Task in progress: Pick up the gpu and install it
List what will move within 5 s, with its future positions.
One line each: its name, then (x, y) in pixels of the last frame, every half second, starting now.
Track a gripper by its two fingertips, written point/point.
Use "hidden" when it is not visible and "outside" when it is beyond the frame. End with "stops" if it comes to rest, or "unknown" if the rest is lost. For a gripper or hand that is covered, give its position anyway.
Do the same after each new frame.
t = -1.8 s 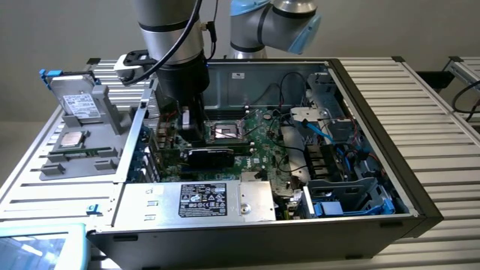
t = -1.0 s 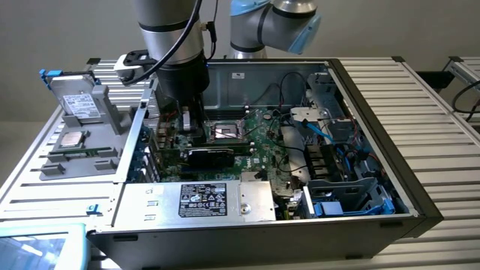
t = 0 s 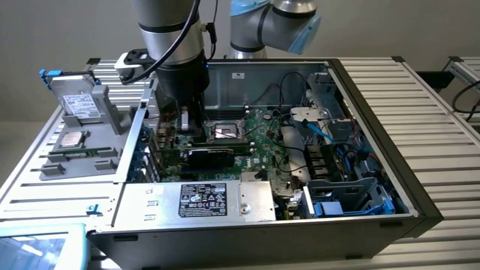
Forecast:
gripper: (201, 140)/(200, 140) (201, 139)/(200, 140) (200, 138)/(200, 139) (197, 136)/(197, 136) (190, 134)/(190, 134) (188, 133)/(188, 134) stops

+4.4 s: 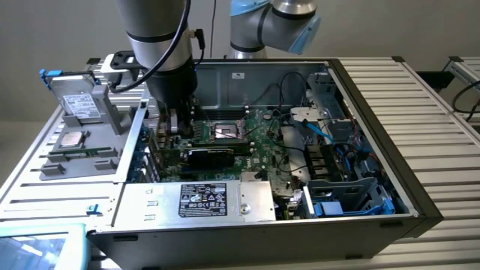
gripper: (188, 136)/(188, 136) (187, 135)/(187, 136) (181, 135)/(181, 136) (178, 137)/(177, 138) (177, 139)/(177, 139) (180, 139)/(180, 140) (180, 141)/(180, 142) (182, 143)/(182, 144) (183, 144)/(184, 145) stops

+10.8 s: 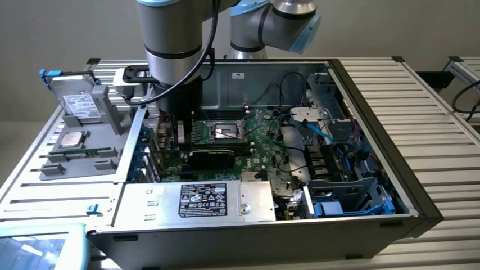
gripper: (186, 148)/(186, 149) (186, 148)/(186, 149) (186, 148)/(186, 149) (185, 144)/(185, 145) (184, 141)/(184, 141) (194, 141)/(194, 142) (205, 141)/(205, 142) (215, 141)/(215, 142) (215, 144)/(215, 145) (216, 147)/(216, 148) (216, 149)/(216, 149)

